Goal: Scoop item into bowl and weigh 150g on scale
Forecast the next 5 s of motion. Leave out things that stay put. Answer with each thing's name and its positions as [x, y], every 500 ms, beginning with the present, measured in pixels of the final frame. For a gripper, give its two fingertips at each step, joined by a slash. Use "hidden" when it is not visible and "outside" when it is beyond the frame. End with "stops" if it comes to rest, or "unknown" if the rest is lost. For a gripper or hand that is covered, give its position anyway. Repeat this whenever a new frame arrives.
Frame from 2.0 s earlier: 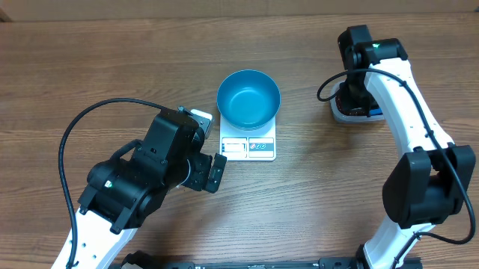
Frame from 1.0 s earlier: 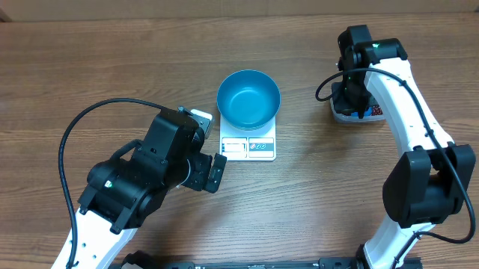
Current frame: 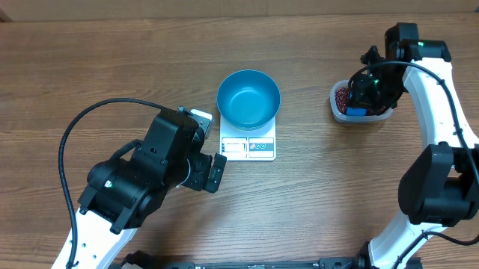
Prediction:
blue scoop: [358, 104] [359, 101] [359, 98] [369, 98] [375, 97] [379, 87] [333, 78] [301, 81] [275, 87] [262, 88] [261, 85]
robot's right gripper: [351, 105]/[351, 105] [358, 103]/[358, 103] [367, 100]/[367, 100] [384, 104]/[384, 104] [392, 104]/[392, 104] [403, 98]/[403, 98] [362, 90]/[362, 90] [307, 81]/[307, 81] [283, 92]/[283, 92] [276, 95]/[276, 95] [275, 93]/[275, 93]

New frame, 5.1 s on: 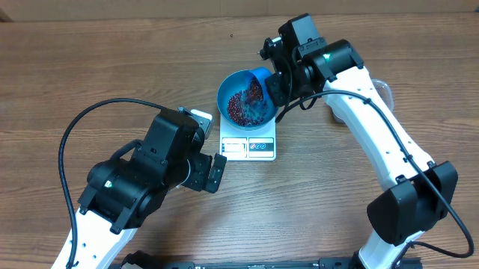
blue scoop: [261, 84] [263, 82] [266, 74] [262, 76] [258, 77] [255, 79] [254, 81] [262, 77] [301, 56] [366, 60] [388, 79]
robot's right gripper: [274, 93]/[275, 93] [275, 93]/[275, 93] [279, 87]/[279, 87] [275, 93]/[275, 93] [277, 92]/[277, 92] [270, 94]/[271, 94] [271, 94]/[271, 94] [269, 95]/[269, 95] [301, 73]/[301, 73] [381, 76]/[381, 76] [397, 93]/[397, 93]

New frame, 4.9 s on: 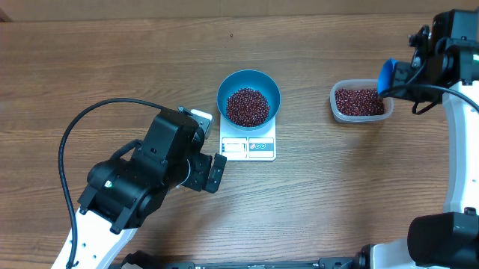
blue scoop: [391, 77] [376, 87] [368, 86] hidden hidden hidden hidden [352, 99] [354, 97] [358, 98] [358, 95]
robot's right gripper: [398, 90]/[398, 90] [380, 99]/[380, 99] [370, 98]/[370, 98] [366, 106]/[366, 106] [362, 109]/[362, 109] [349, 109]/[349, 109] [343, 109]/[343, 109] [346, 106]/[346, 107] [353, 106]/[353, 107] [366, 107]/[366, 107] [378, 108]/[378, 108]

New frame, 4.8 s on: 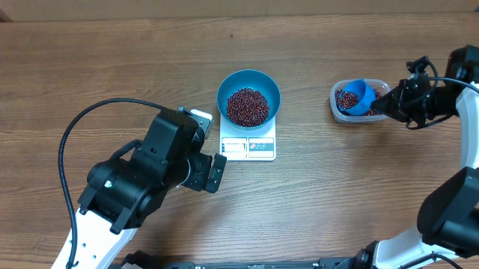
blue scoop: [358, 98] [358, 91] [308, 75] [272, 82] [271, 82] [270, 85] [268, 87] [262, 88] [256, 90] hidden hidden
robot's right gripper: [373, 107]/[373, 107] [376, 102]/[376, 102] [330, 91]/[330, 91] [290, 98]/[290, 98] [283, 99]/[283, 99] [278, 97]/[278, 97] [283, 102]/[283, 102] [279, 104]/[279, 104] [272, 106]/[272, 106] [275, 98]/[275, 98] [388, 68]/[388, 68]

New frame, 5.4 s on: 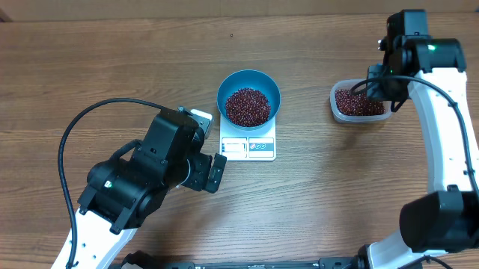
blue scoop: hidden hidden hidden hidden hidden [353, 100] [358, 97] [363, 93] hidden hidden hidden
robot's right gripper: [383, 94]/[383, 94] [375, 110]/[375, 110] [364, 112]/[364, 112] [347, 115]/[347, 115] [339, 118]/[339, 118] [356, 118]/[356, 118] [369, 117]/[369, 117] [367, 113]/[367, 113] [365, 104]/[365, 104] [370, 111]/[370, 111] [370, 110]/[370, 110]

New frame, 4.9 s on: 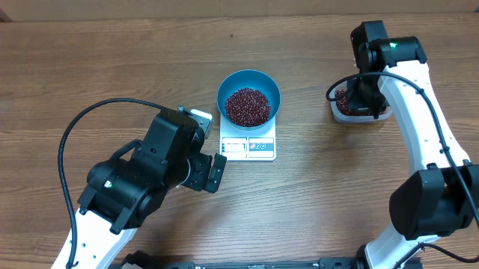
robot's right gripper: [370, 109]/[370, 109] [372, 111]/[373, 111] [376, 114]/[376, 114] [373, 113]/[373, 113] [357, 117]/[357, 117] [347, 119]/[347, 119] [348, 116]/[348, 116] [349, 114]/[349, 114] [354, 110]/[354, 110] [362, 103]/[362, 103] [370, 103]/[370, 103]

